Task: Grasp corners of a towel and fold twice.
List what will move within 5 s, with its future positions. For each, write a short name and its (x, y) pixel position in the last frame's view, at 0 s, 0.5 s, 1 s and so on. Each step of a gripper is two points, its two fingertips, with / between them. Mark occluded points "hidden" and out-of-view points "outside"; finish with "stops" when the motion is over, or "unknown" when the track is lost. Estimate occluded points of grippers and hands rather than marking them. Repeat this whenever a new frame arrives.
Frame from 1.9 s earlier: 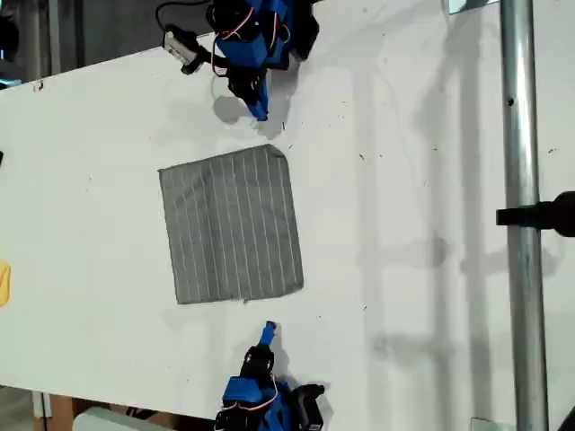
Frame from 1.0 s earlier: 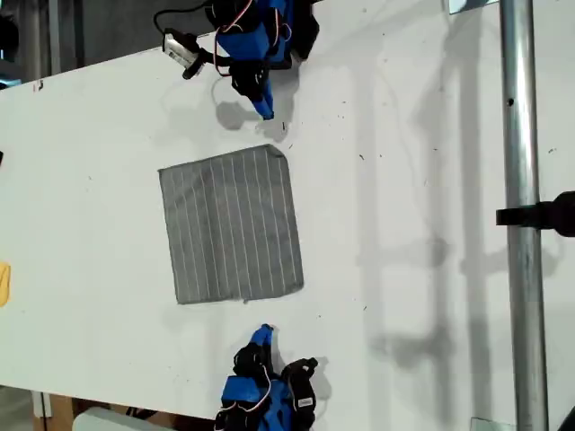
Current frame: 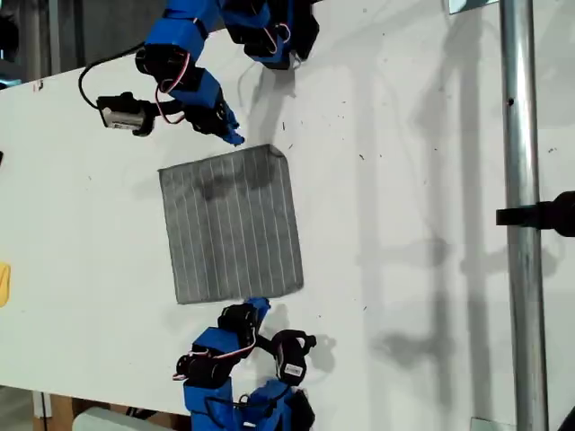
gray striped towel: (232, 225) (232, 225) (232, 225) (231, 225) (232, 224) (233, 224) (233, 226) (241, 228) (259, 225) (244, 226) (228, 221)
robot's left gripper: (264, 294)/(264, 295) (265, 295)/(265, 299) (266, 297)/(266, 301) (265, 300)/(265, 306) (281, 274)/(274, 293) (297, 279)/(291, 299) (298, 277)/(298, 278) (293, 290)/(293, 290) (285, 309)/(285, 310) (241, 291)/(241, 292) (209, 280)/(209, 281)
robot's right gripper: (233, 126)/(234, 136) (251, 132)/(258, 158) (266, 141)/(271, 156) (266, 149)/(267, 149) (268, 149)/(268, 150) (270, 149)/(270, 150) (271, 151)/(271, 152) (281, 154)/(281, 154) (297, 165)/(297, 165) (241, 150)/(241, 151) (205, 146)/(205, 146)

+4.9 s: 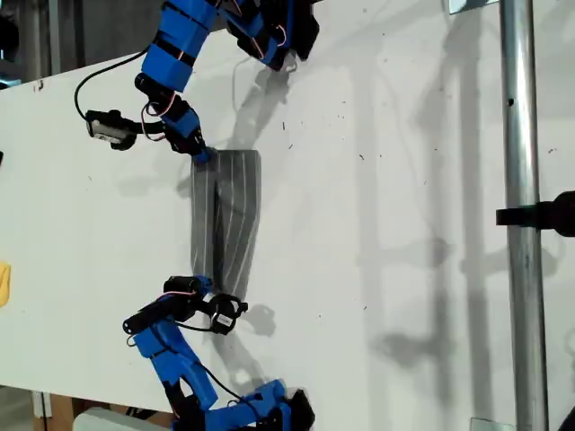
gray striped towel: (225, 222) (237, 220) (232, 218) (227, 215) (230, 211) (230, 211) (229, 215) (230, 213) (259, 175) (264, 174) (262, 178)
robot's left gripper: (210, 281)/(210, 282) (225, 285)/(225, 285) (247, 283)/(247, 283) (234, 293)/(232, 309) (239, 312)/(238, 333) (271, 324)/(271, 326) (272, 322)/(272, 323) (270, 322)/(270, 325) (270, 322)/(270, 325) (271, 324)/(271, 327) (271, 327)/(273, 331)
robot's right gripper: (206, 145)/(206, 146) (242, 149)/(242, 149) (257, 149)/(257, 149) (247, 134)/(249, 146) (248, 97)/(242, 127) (261, 91)/(246, 127) (250, 128)/(240, 161) (236, 155)/(236, 157) (258, 98)/(258, 99) (246, 179)/(242, 200) (238, 151)/(235, 158)

